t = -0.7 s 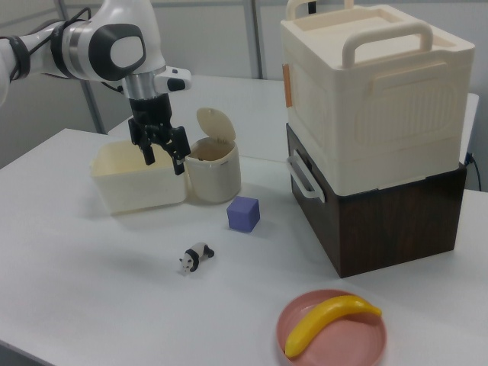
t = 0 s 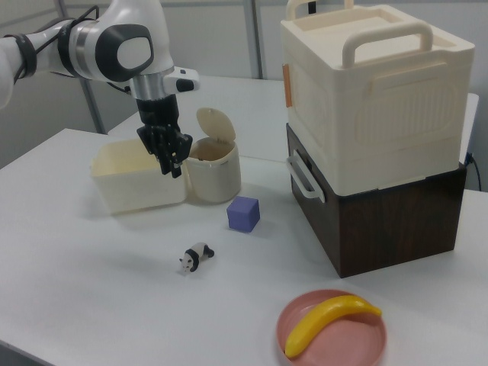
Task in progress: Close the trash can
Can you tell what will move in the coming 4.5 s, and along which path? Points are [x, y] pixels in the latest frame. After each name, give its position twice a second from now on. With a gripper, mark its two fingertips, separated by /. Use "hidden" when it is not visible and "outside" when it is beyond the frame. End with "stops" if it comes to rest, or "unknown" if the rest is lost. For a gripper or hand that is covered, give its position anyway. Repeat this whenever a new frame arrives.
cream trash can lid: [216, 125] [216, 125] [216, 125] [215, 127] [214, 129] [213, 137] [211, 149] stops
gripper: [179, 177]/[169, 174] [179, 170]/[176, 169] [203, 130]/[201, 129] [211, 88]/[211, 87] [210, 104]/[209, 104] [211, 135]/[210, 135] [211, 153]/[210, 153] [203, 143]/[202, 143] [180, 137]/[160, 132] [174, 149]/[142, 141]

